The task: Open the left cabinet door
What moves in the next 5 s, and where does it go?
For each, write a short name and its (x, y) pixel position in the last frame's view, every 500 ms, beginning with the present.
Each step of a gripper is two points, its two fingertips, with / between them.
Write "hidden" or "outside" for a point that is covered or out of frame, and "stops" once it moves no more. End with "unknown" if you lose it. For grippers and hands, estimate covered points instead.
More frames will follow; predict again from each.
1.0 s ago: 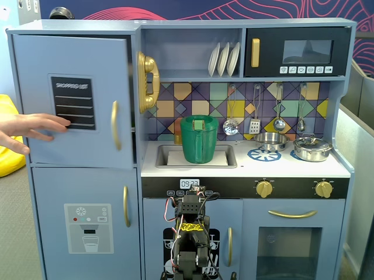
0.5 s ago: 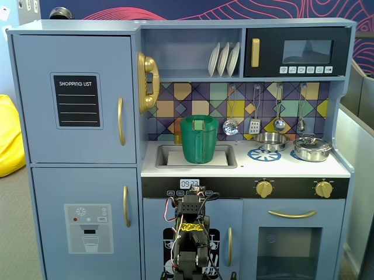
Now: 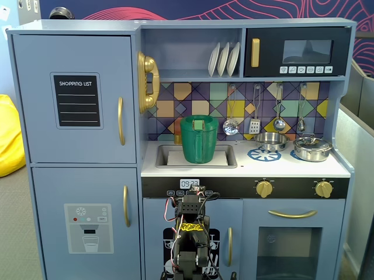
gripper: (198, 248)/(196, 248) (196, 248)/(190, 248) (195, 248)/(194, 248) (196, 248)/(195, 248) (187, 231)/(186, 230) (179, 212)/(177, 212) (194, 249)/(194, 249) (192, 237)/(191, 237) (153, 164)/(148, 165) (130, 127)/(121, 131) (116, 119)/(105, 122)

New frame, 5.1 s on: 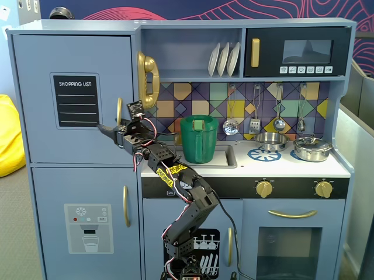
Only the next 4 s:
blue cabinet door with shopping list: (78, 99) (72, 104) (70, 105) (69, 105) (68, 106) (51, 111) stops
gripper: (111, 119)/(101, 123) (92, 125)/(83, 132) (119, 129)/(110, 135) (153, 134)/(143, 137) (126, 136)/(117, 141) (91, 142)/(85, 150) (139, 150)/(134, 153) (194, 211)/(191, 211) (200, 248)/(199, 247)

